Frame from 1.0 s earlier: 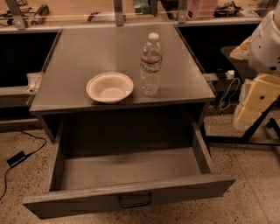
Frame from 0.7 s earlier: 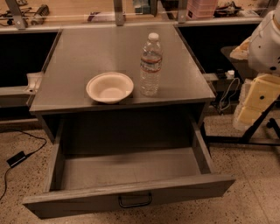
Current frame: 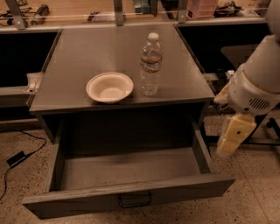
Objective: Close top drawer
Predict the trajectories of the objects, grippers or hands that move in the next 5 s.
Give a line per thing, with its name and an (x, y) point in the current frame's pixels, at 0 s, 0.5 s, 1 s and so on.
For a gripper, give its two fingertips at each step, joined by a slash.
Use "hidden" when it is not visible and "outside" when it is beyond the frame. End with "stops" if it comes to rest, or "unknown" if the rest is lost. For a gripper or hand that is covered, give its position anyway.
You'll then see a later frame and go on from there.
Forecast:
gray top drawer: (129, 164) (129, 164) (129, 164) (129, 164) (129, 164) (129, 164) (129, 164) (129, 163) (127, 151) stops
robot gripper with yellow fingers: (215, 101)/(222, 154) (202, 147)/(206, 168) (194, 168)/(196, 175) (187, 179)/(189, 183) (182, 187)/(184, 192) (178, 195)/(180, 200) (172, 206)/(174, 210) (168, 206)/(170, 210) (162, 200)/(164, 205) (164, 191)/(165, 195) (166, 182)/(166, 186)

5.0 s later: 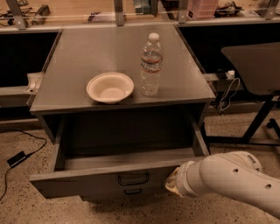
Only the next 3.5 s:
gray top drawer: (127, 151) (127, 146) (127, 143) (126, 139) (126, 138) (126, 136) (126, 133) (125, 130)
robot gripper with yellow fingers: (166, 182)/(166, 186) (163, 174)/(163, 177) (161, 165)/(161, 168) (164, 156)/(164, 159) (165, 153)/(165, 156) (166, 149)/(165, 158) (170, 141)/(165, 168) (175, 132)/(165, 177)

